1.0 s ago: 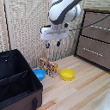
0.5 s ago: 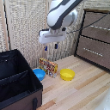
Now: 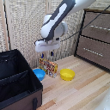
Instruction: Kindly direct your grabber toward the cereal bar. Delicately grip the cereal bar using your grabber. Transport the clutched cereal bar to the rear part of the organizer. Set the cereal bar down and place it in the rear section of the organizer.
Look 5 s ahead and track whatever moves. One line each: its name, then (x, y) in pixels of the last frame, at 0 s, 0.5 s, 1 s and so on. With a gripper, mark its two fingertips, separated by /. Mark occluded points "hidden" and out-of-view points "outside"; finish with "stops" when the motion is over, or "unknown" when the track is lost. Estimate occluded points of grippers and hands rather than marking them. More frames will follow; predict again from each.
yellow granola bar box: (48, 68) (49, 68) (49, 68) (49, 67) (50, 59) (53, 45) (53, 35) (51, 33) (48, 31) (45, 30) (35, 34)
gripper: (52, 55)/(44, 57) (54, 64)/(45, 67) (53, 65)/(46, 67) (50, 66)/(48, 67) (52, 57)/(50, 57) (55, 43)/(52, 44) (55, 33)/(52, 33) (53, 30)/(50, 30) (51, 28)/(47, 28) (47, 28)/(45, 27) (39, 31)/(36, 30)

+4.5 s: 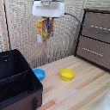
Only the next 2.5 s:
yellow granola bar box: (45, 30) (35, 34) (26, 38) (14, 45) (8, 53) (4, 60)
gripper: (47, 28)/(45, 27) (39, 31)/(36, 30) (28, 35)/(25, 35) (15, 42)/(13, 41) (4, 51)/(3, 50) (1, 60)/outside

